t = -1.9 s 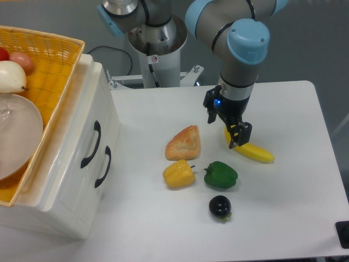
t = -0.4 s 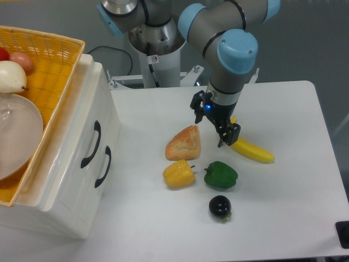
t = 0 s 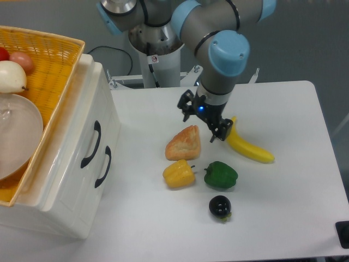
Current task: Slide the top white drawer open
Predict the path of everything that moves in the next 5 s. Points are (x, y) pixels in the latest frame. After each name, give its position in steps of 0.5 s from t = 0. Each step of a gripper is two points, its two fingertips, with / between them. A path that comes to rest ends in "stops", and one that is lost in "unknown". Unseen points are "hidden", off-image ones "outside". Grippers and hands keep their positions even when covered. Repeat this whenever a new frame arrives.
gripper: (212, 139)/(186, 121) (186, 137)/(157, 123) (176, 138)/(147, 125) (166, 145)/(135, 134) (159, 147)/(127, 138) (146, 147)/(115, 138) (138, 148)/(107, 137) (138, 150)/(107, 136) (138, 150)/(106, 138) (136, 151)/(104, 139) (133, 151)/(101, 140)

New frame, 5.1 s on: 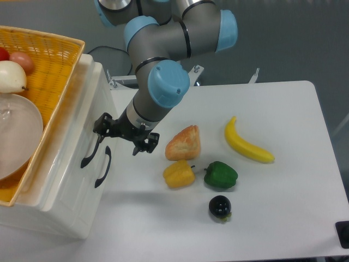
white drawer with black handle: (78, 142) (78, 142) (78, 142) (78, 142) (78, 142) (78, 142) (79, 142) (80, 143) (82, 143) (85, 143) (88, 144)
gripper: (132, 152)/(101, 140) (129, 152)/(98, 140) (127, 153)/(96, 141) (127, 153)/(97, 141) (128, 154)/(97, 142) (127, 154)/(96, 142) (124, 154)/(94, 142) (127, 155)/(96, 143) (130, 156)/(99, 144) (136, 159)/(106, 147) (143, 162)/(112, 150)

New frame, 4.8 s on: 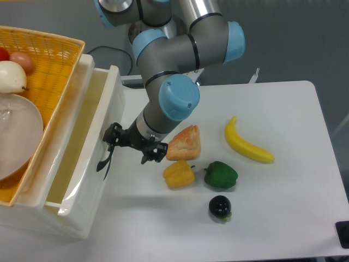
white drawer with black handle: (87, 144) (90, 145) (93, 145) (95, 146) (96, 146) (98, 147) (99, 147) (101, 147) stops
gripper: (142, 160)/(111, 148) (147, 164)/(116, 152) (152, 165)/(121, 154) (157, 164)/(127, 152) (161, 165)/(130, 154) (163, 167)/(133, 155) (164, 167)/(133, 155) (169, 166)/(138, 153) (174, 168)/(143, 154) (178, 170)/(148, 157) (187, 171)/(156, 157)

